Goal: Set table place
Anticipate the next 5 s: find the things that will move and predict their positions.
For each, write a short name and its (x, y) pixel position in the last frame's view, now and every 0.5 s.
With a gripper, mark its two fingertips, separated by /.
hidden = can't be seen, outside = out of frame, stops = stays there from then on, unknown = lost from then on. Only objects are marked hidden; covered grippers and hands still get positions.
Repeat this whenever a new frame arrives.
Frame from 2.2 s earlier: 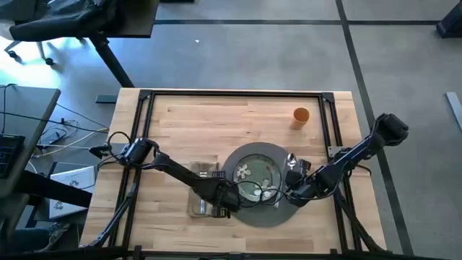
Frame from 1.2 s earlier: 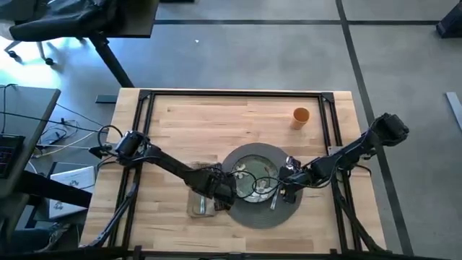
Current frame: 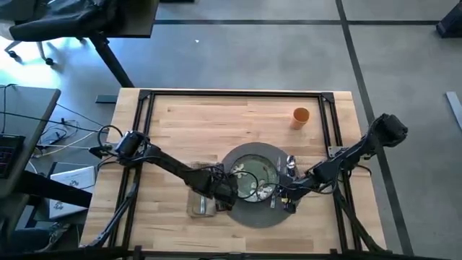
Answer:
table knife: (276, 182) (276, 182) (282, 182) (287, 182) (287, 182) (285, 182) (284, 181) (284, 181) (284, 181) (283, 181) (279, 181)
left gripper: (232, 195)/(234, 190) (232, 195)/(234, 190) (232, 195)/(234, 190) (232, 195)/(234, 190) (232, 195)/(234, 190) (232, 195)/(234, 190) (232, 195)/(234, 190) (232, 197)/(235, 189) (234, 200)/(238, 185) (235, 197)/(239, 177) (232, 197)/(236, 177)

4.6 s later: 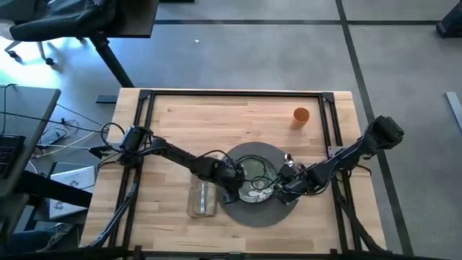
green floral plate: (253, 178) (248, 181) (242, 183) stops
table knife: (282, 181) (278, 181) (274, 181) (276, 180) (277, 178) (276, 178) (274, 178) (272, 178) (268, 179) (263, 181) (256, 186)
metal spoon: (292, 175) (292, 176) (292, 176) (293, 176) (294, 175) (295, 175) (298, 175) (301, 175) stops
left gripper: (235, 196)/(240, 176) (231, 197)/(235, 177) (226, 198)/(230, 179) (228, 199)/(232, 180) (230, 200)/(234, 180) (232, 200)/(236, 181) (237, 202)/(242, 181) (242, 204)/(247, 181) (244, 204)/(250, 181) (243, 203)/(250, 182) (243, 198)/(248, 182)
right gripper: (277, 191)/(281, 183) (276, 190)/(280, 183) (276, 188)/(279, 183) (276, 186)/(279, 181) (275, 182)/(278, 177) (274, 181)/(277, 176) (275, 181)/(278, 177) (276, 182)/(278, 178) (275, 185)/(277, 179) (272, 186)/(275, 176) (274, 182)/(277, 166)

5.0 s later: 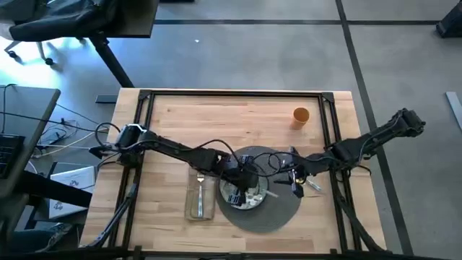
table knife: (256, 186) (260, 182) (265, 180) (275, 183) (279, 188) (276, 189) (276, 189) (276, 188) (277, 187) (276, 190) (276, 192)
left gripper: (243, 198)/(248, 182) (248, 191)/(251, 180) (251, 185)/(254, 177) (247, 183)/(251, 172) (241, 188)/(245, 174) (242, 192)/(245, 177) stops
right gripper: (274, 182)/(277, 166) (272, 184)/(275, 173) (271, 186)/(274, 180) (276, 187)/(279, 182) (276, 188)/(279, 183) (273, 188)/(275, 184) (272, 188)/(275, 184) (273, 188)/(276, 184) (274, 189)/(278, 182) (278, 188)/(284, 177) (277, 189)/(283, 177)

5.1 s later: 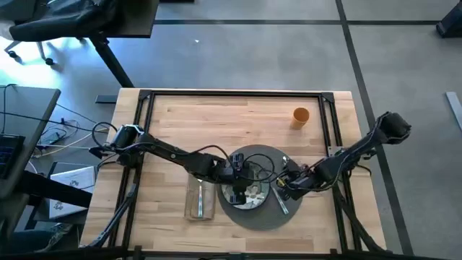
table knife: (276, 192) (276, 192) (277, 189) (279, 185) (282, 185) (285, 189) (287, 187) (290, 184) stops
left gripper: (243, 194)/(245, 180) (232, 194)/(235, 178) (231, 192)/(234, 178) (229, 189)/(232, 179) stops
right gripper: (275, 189)/(282, 178) (273, 195)/(279, 184) (273, 193)/(279, 183) (274, 192)/(279, 182) (275, 190)/(280, 181) (275, 189)/(280, 180) (276, 186)/(281, 177) (279, 183)/(284, 173) (285, 186)/(290, 177) (289, 195)/(295, 185) (288, 198)/(294, 189)

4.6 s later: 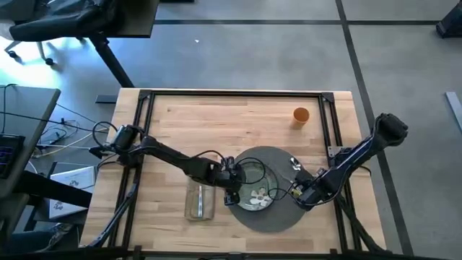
round gray placemat: (269, 189) (269, 189) (269, 189) (270, 188) (271, 187) (273, 186) (275, 185) (276, 185) (277, 184) (270, 185) (264, 186)
green floral plate: (253, 186) (253, 186) (253, 186) (255, 185) (256, 184) (257, 183) (259, 182) (261, 181) (261, 181) (255, 182) (248, 183)
right gripper: (290, 196)/(295, 187) (288, 198)/(293, 189) (286, 200)/(291, 191) (283, 193)/(288, 184) (280, 186)/(285, 176) (276, 179)/(282, 168) (282, 181)/(287, 170) (287, 183)/(293, 171) (292, 183)/(297, 171) (291, 179)/(297, 167) (291, 175)/(297, 162)

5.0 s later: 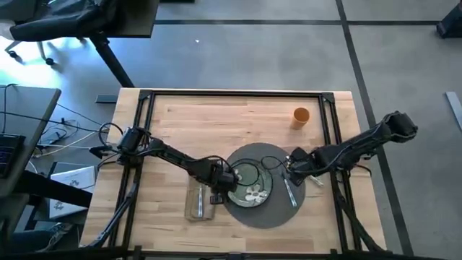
green floral plate: (248, 183) (249, 183) (249, 184) (250, 184) (250, 184) (250, 184) (250, 184) (250, 186) (252, 188) (256, 189) (261, 191)
metal spoon: (305, 171) (306, 173) (307, 174) (303, 176) (298, 177) stops
left gripper: (226, 186)/(227, 181) (226, 187)/(227, 182) (226, 188)/(227, 183) (227, 188)/(228, 183) (227, 188)/(229, 183) (227, 188)/(229, 183) (227, 188)/(229, 183) (227, 189)/(229, 184) (228, 193)/(230, 183) (229, 198)/(232, 182) (230, 204)/(234, 181)
right gripper: (291, 175)/(297, 162) (292, 171)/(297, 162) (293, 168)/(297, 162) (292, 168)/(296, 164) (291, 169)/(295, 165) (283, 175)/(287, 167) (272, 183)/(277, 170) (270, 183)/(274, 172) (272, 184)/(276, 174) (277, 184)/(280, 174) (282, 185)/(284, 175)

